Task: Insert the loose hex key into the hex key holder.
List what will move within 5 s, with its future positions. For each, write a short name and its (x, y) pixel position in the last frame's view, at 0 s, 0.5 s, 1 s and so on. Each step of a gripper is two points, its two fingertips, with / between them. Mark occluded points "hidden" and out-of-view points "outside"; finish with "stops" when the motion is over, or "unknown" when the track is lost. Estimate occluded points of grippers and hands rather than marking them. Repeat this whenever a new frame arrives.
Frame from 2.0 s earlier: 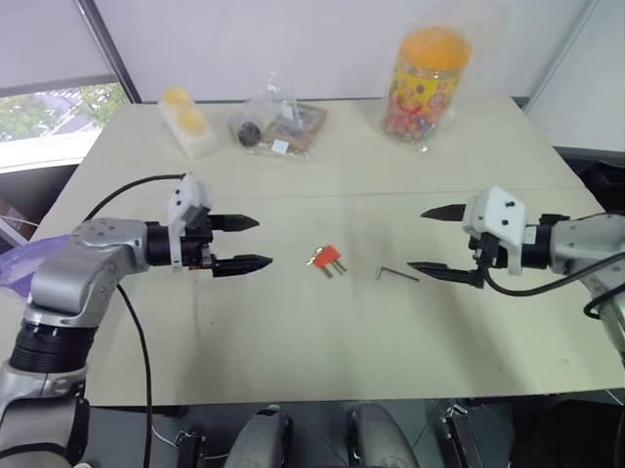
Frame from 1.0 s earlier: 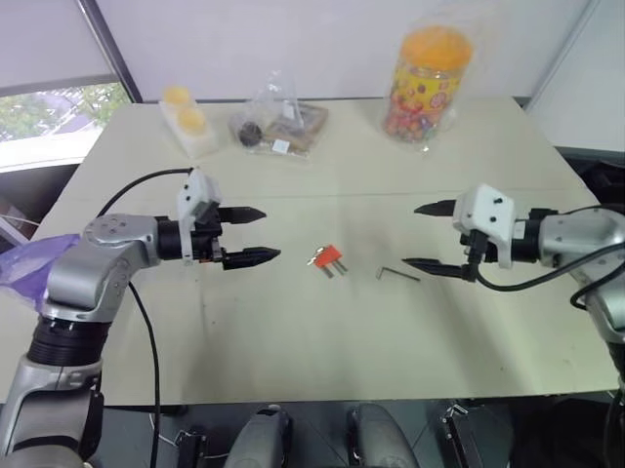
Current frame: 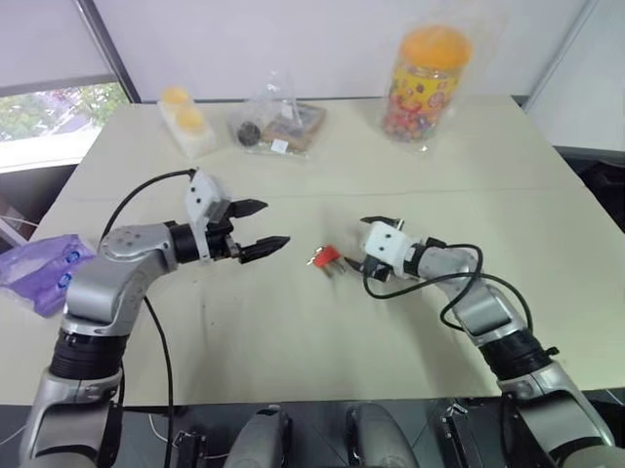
orange hex key holder: (327, 258) (323, 259) (316, 261) (311, 261) (313, 262) (310, 261) (331, 235) (325, 188) (310, 187) (304, 193) (305, 193)
left gripper: (269, 205)/(291, 238) (269, 203)/(291, 237) (269, 202)/(292, 236) (268, 203)/(292, 237) (268, 200)/(292, 234) (265, 198)/(291, 232) (266, 188)/(292, 220) (289, 168)/(313, 198) (299, 165)/(320, 195) (308, 168)/(328, 197) (320, 179)/(328, 186)
right gripper: (343, 256)/(359, 219) (332, 265)/(348, 227) (323, 274)/(336, 234) (314, 269)/(328, 233) (318, 272)/(333, 238) (315, 268)/(321, 253) (339, 239)/(341, 226) (336, 196)/(336, 175) (323, 195)/(321, 174) (319, 203)/(315, 180) (318, 199)/(316, 176)

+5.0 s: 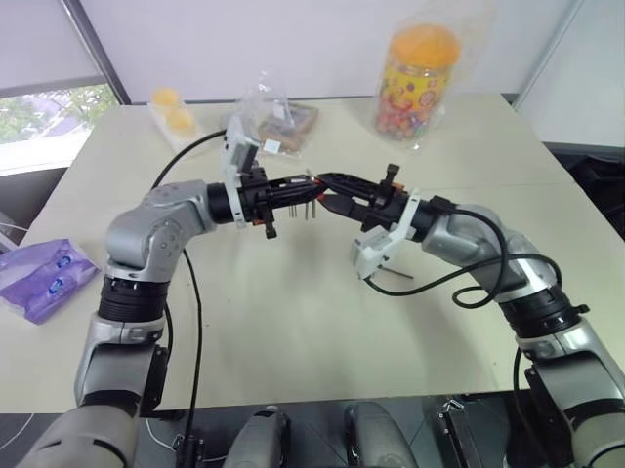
dark L-shaped hex key: (391, 271) (391, 271) (392, 272) (396, 273) (396, 273) (376, 207) (354, 126) (339, 131) (324, 136) (315, 149) (317, 149)
right gripper: (318, 199)/(316, 176) (317, 207)/(318, 168) (359, 235)/(375, 190) (383, 286)/(397, 251) (385, 270)/(390, 265) (370, 201)/(374, 198) (353, 116)/(358, 111) (338, 120)/(343, 115) (323, 124)/(328, 118) (312, 137)/(317, 133) (314, 137)/(319, 133)

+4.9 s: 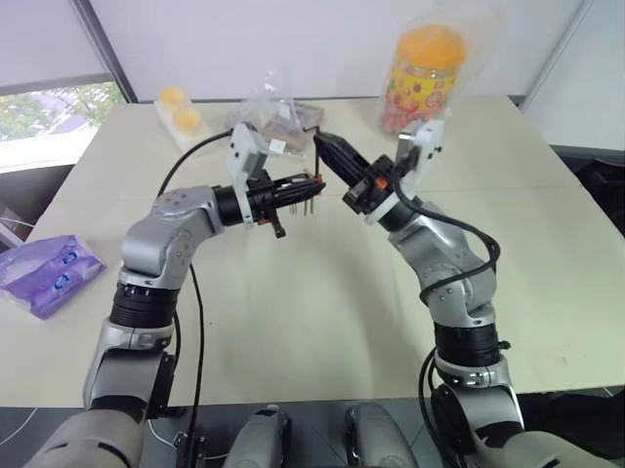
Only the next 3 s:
orange hex key holder: (305, 189) (306, 188) (306, 186) (314, 186) (326, 214) (340, 249) (350, 271)
dark L-shaped hex key: (316, 149) (317, 149) (318, 161) (325, 184) (337, 216) (350, 250) (361, 270)
left gripper: (318, 178)/(326, 184) (318, 177)/(327, 182) (319, 176)/(327, 181) (326, 175)/(334, 181) (335, 202)/(342, 207) (343, 236)/(349, 238) (310, 249)/(328, 256)
right gripper: (313, 137)/(318, 133) (314, 137)/(319, 133) (313, 145)/(321, 139) (355, 229)/(375, 207) (377, 246)/(402, 220) (391, 241)/(419, 216) (400, 241)/(430, 215)

